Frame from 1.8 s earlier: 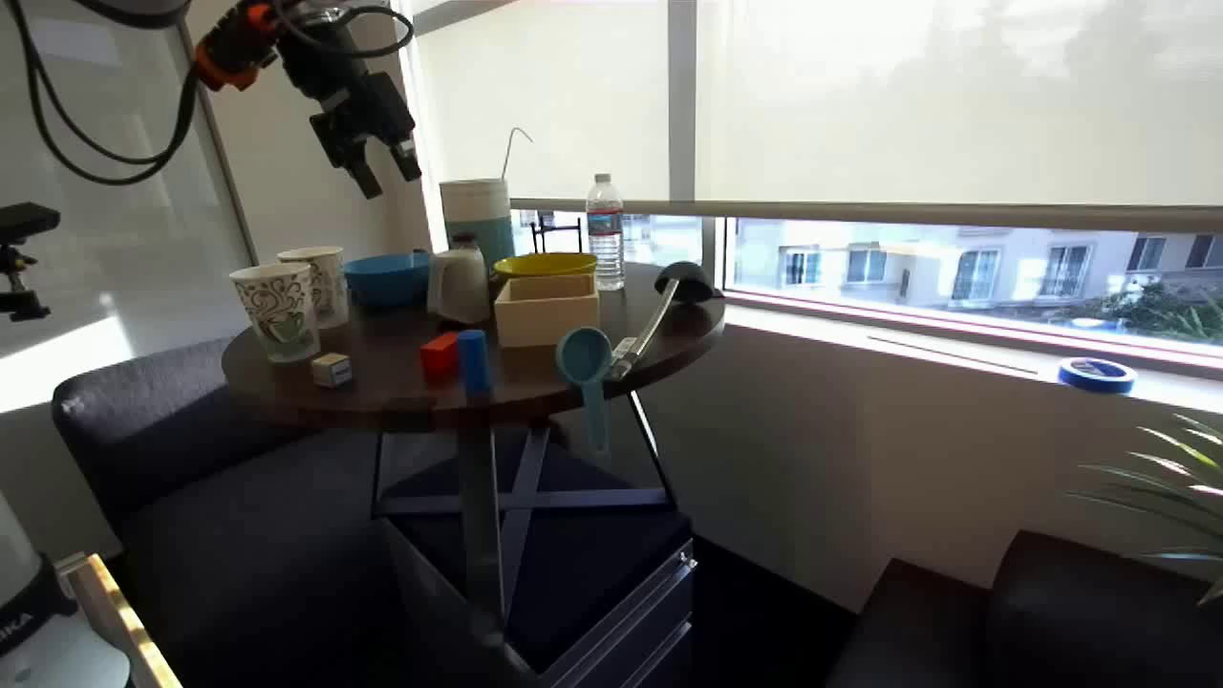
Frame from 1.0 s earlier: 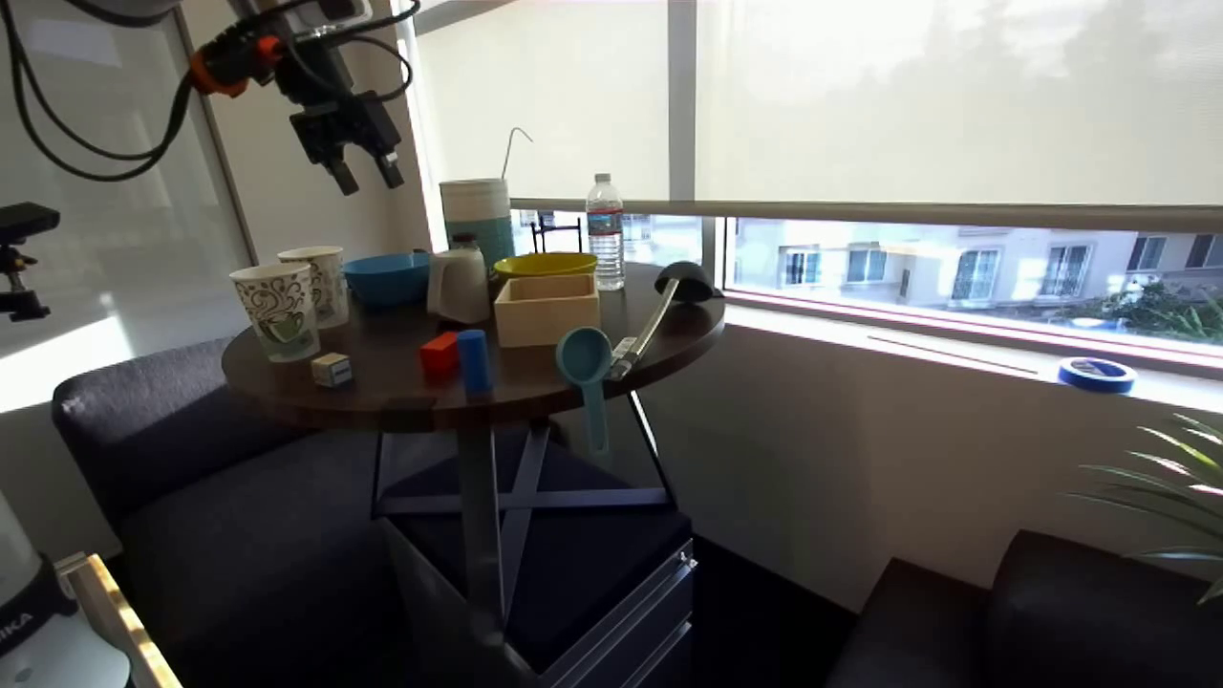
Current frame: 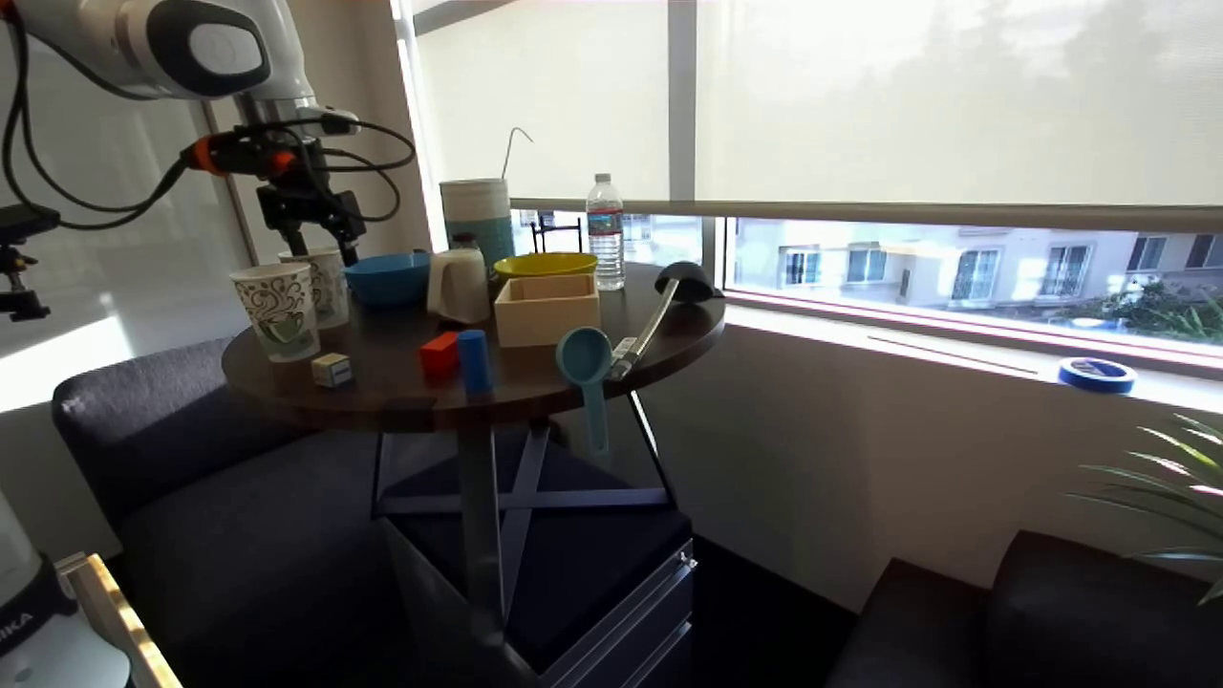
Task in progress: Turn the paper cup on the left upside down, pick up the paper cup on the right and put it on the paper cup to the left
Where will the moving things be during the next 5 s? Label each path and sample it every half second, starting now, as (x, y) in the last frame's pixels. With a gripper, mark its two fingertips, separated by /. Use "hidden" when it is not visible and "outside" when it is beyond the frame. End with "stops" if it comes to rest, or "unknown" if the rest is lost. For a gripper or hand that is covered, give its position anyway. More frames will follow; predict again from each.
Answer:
gripper: (350, 263)/(304, 258) (346, 273)/(323, 270) (333, 265)/(332, 265) (330, 246)/(328, 247) (341, 254)/(340, 255) (349, 257)/(341, 262) (362, 246)/(330, 264) (368, 234)/(322, 250) (358, 237)/(308, 241) (341, 241)/(291, 239) (341, 243)/(291, 241)

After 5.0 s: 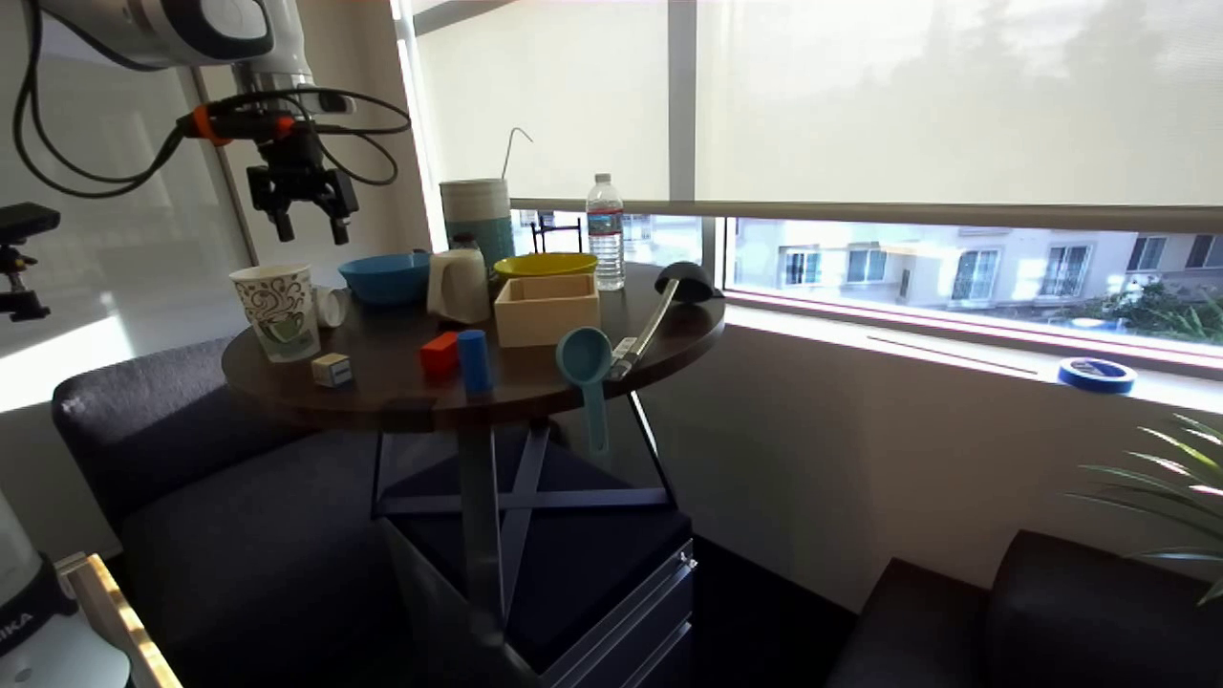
patterned paper cup: (306, 304) (306, 304) (306, 304) (305, 305) (304, 306) (295, 308) (285, 308) (286, 300) (292, 279) (308, 273) (326, 270)
gripper: (341, 243)/(291, 241) (310, 253)/(276, 249) (307, 268)/(297, 260) (316, 291)/(322, 279) (320, 302)/(331, 290) (327, 312)/(335, 303) (327, 313)/(337, 304) (327, 302)/(335, 293) (337, 263)/(335, 260) (358, 247)/(343, 245) (362, 242)/(339, 242)

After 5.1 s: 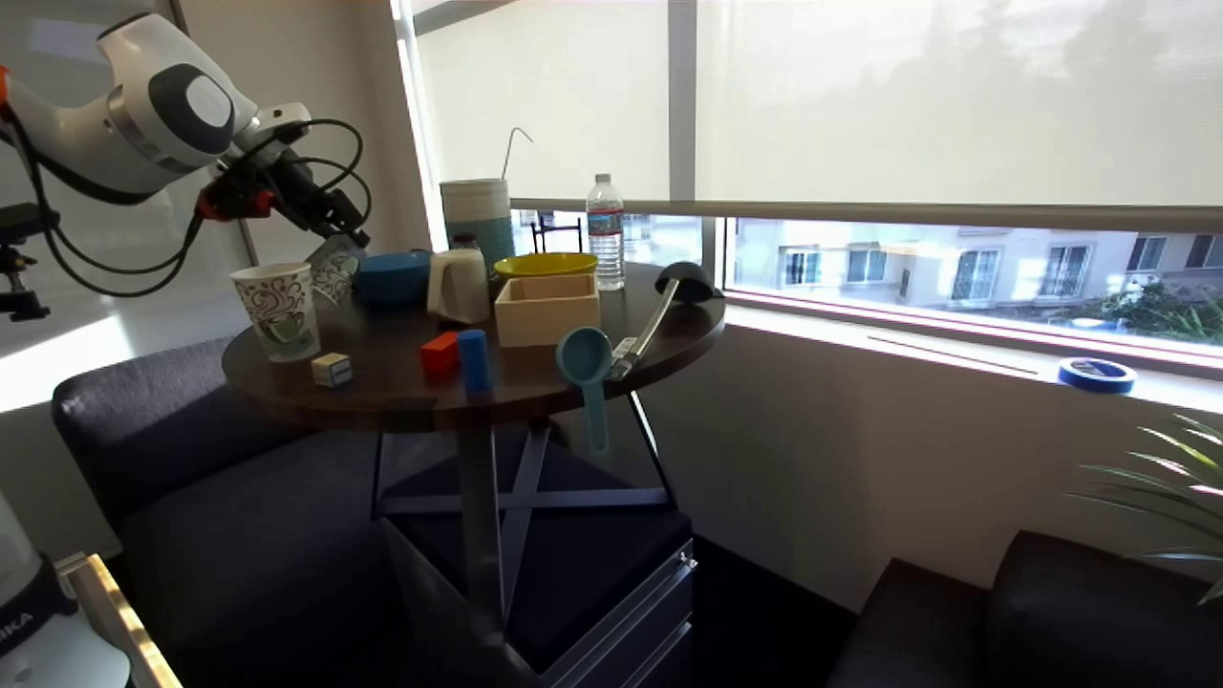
patterned paper cup: (329, 269) (334, 270) (336, 275) (341, 276) (345, 277) (341, 281) (336, 284) (331, 288) (308, 297) stops
gripper: (363, 242)/(339, 242) (366, 244)/(340, 246) (368, 249)/(338, 252) (369, 252)/(335, 257) (373, 252)/(344, 255) (371, 232)/(342, 234) (366, 236)/(336, 236) (372, 241)/(332, 240) (379, 234)/(335, 233) (367, 203)/(328, 208) (326, 201)/(301, 207)

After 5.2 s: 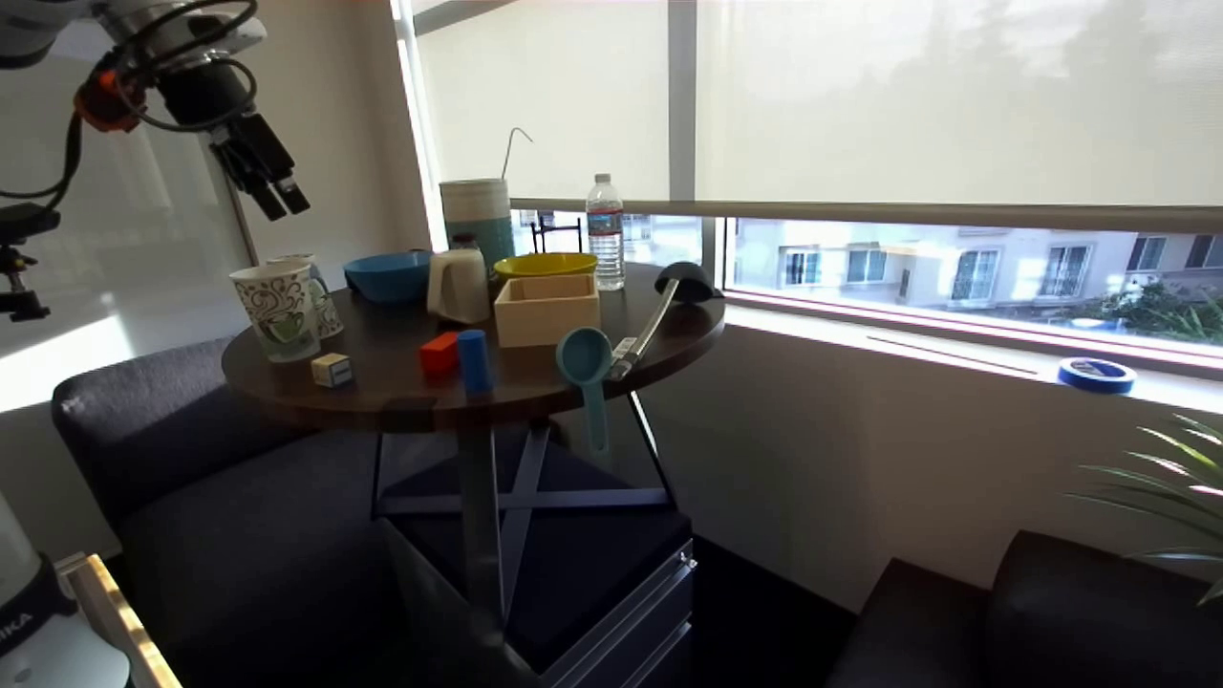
patterned paper cup: (281, 312) (281, 312) (281, 312) (273, 289) (259, 252) (246, 215) (259, 208) (274, 204) stops
gripper: (303, 209)/(282, 216) (275, 250)/(258, 251) (274, 297)/(263, 294) (281, 298)/(280, 297) (278, 280)/(278, 279) (245, 203)/(245, 203) (250, 175)/(250, 175) (276, 188)/(276, 188) (282, 192)/(282, 192) (268, 191)/(268, 191) (272, 198)/(272, 198)

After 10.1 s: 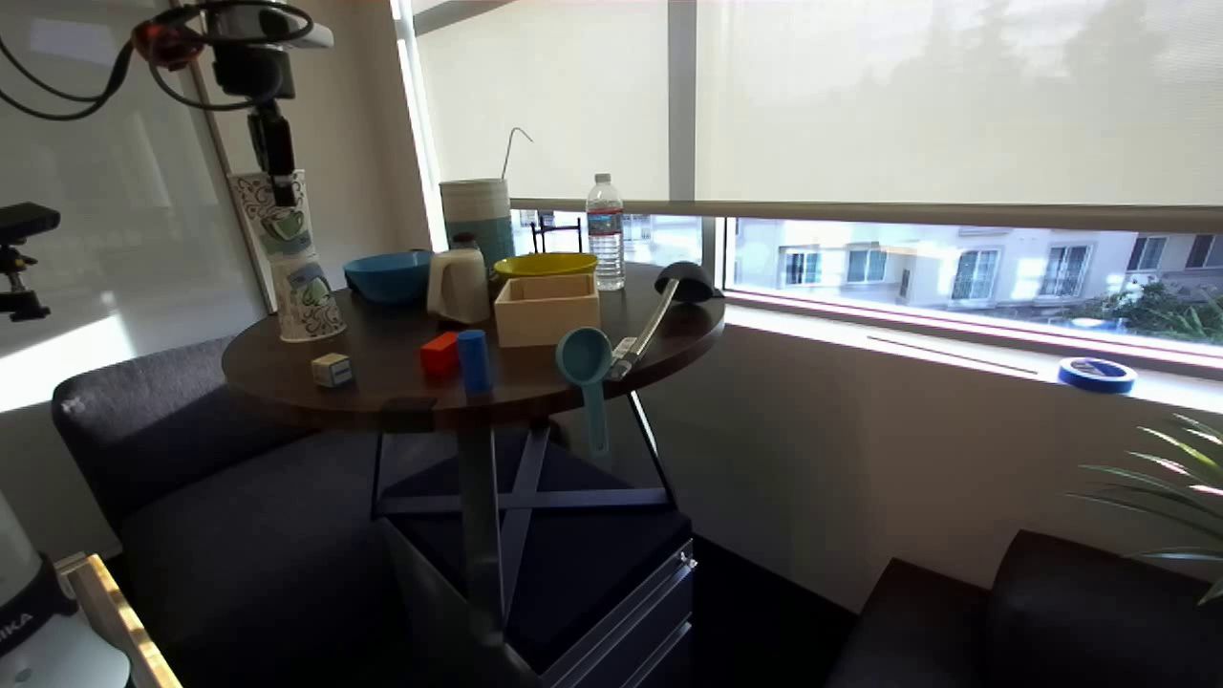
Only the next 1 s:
gripper: (288, 205)/(283, 202) (298, 136)/(278, 137) (277, 82)/(241, 85)

